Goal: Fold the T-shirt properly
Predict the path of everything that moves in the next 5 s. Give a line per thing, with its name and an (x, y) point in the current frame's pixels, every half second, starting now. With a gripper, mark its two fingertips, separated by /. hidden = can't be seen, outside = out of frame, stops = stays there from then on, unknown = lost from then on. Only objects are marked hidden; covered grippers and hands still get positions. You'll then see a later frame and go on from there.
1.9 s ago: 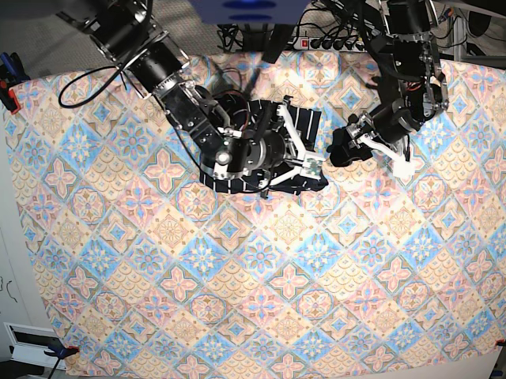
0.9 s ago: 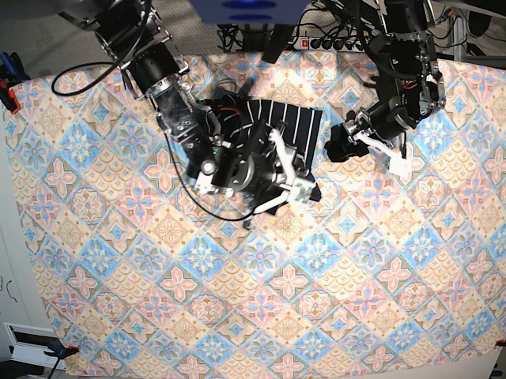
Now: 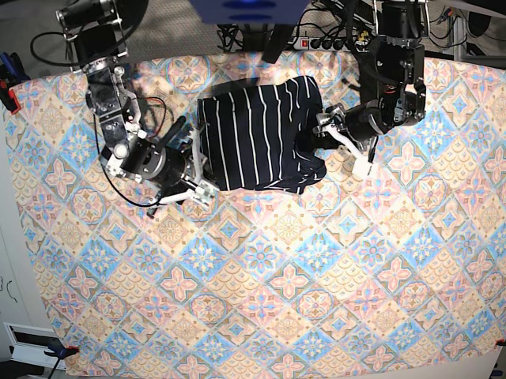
navy T-shirt with white stripes: (262, 136) (262, 136) (262, 135) (261, 132) (258, 138) (253, 154) (251, 156) (253, 155) (253, 155) (249, 157) (242, 163)
robot's left gripper: (320, 140)/(301, 139) (324, 137)/(304, 136) (328, 137)/(308, 136) (328, 137)/(308, 136) (328, 137)/(308, 136) (328, 137)/(308, 136) (327, 137)/(307, 136) (324, 145)/(301, 137) (291, 121)/(291, 121) (293, 117)/(293, 116) (292, 163)/(291, 163)
robot's right gripper: (199, 171)/(194, 180) (251, 167)/(245, 186) (271, 176)/(267, 197) (266, 151)/(262, 170) (265, 160)/(264, 162) (235, 205)/(234, 206) (255, 183)/(252, 190) (226, 225)/(215, 237) (207, 200)/(207, 200) (197, 182)/(197, 182) (180, 154)/(180, 154)

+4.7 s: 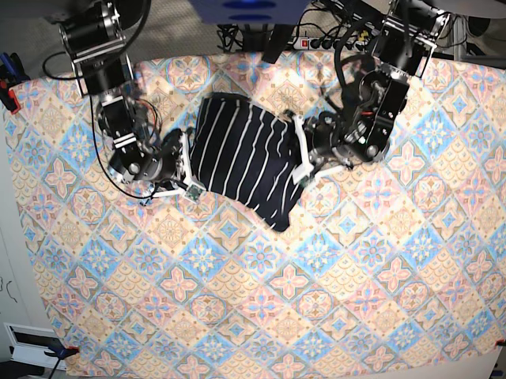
navy T-shirt with white stripes: (246, 159) (240, 166) (240, 169) (240, 169) (241, 169) (243, 170) (243, 169) (244, 171) (246, 175) stops
robot's left gripper: (298, 136)/(297, 135) (281, 173)/(280, 172) (263, 200)/(262, 199) (288, 177)/(288, 177) (272, 156)/(272, 156) (259, 144)/(258, 144) (271, 146)/(270, 145) (284, 168)/(283, 167) (278, 177)/(277, 176) (381, 173)/(380, 173) (380, 159)/(380, 160)
robot's right gripper: (182, 171)/(181, 171) (179, 145)/(178, 146) (182, 133)/(182, 133) (166, 150)/(166, 150) (174, 174)/(174, 174) (213, 161)/(213, 162) (201, 151)/(200, 151) (198, 135)/(198, 136) (197, 135)/(197, 135) (275, 129)/(275, 129) (297, 142)/(297, 142)

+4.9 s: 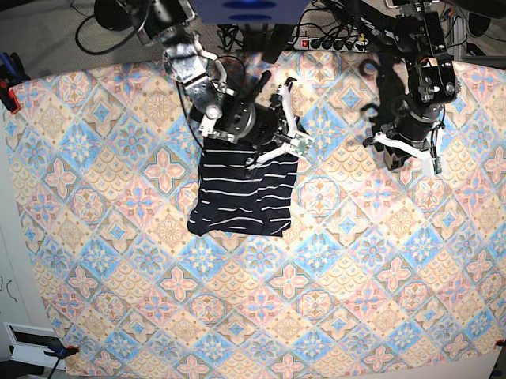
navy T-shirt with white stripes: (247, 175) (242, 175) (224, 175) (162, 193) (133, 201) stops
robot's left gripper: (385, 162)/(384, 162) (378, 159)/(378, 159) (379, 164)/(378, 164) (379, 164)/(378, 164) (379, 164)/(379, 165) (380, 164)/(379, 164) (409, 137)/(408, 137) (424, 76)/(423, 76) (418, 22)/(417, 22) outside (347, 0)/(347, 0)
robot's right gripper: (296, 137)/(296, 137) (275, 146)/(275, 146) (252, 139)/(252, 139) (182, 164)/(182, 164) (144, 173)/(144, 173) (150, 199)/(150, 199) (91, 156)/(91, 156) (52, 65)/(52, 65) outside outside outside

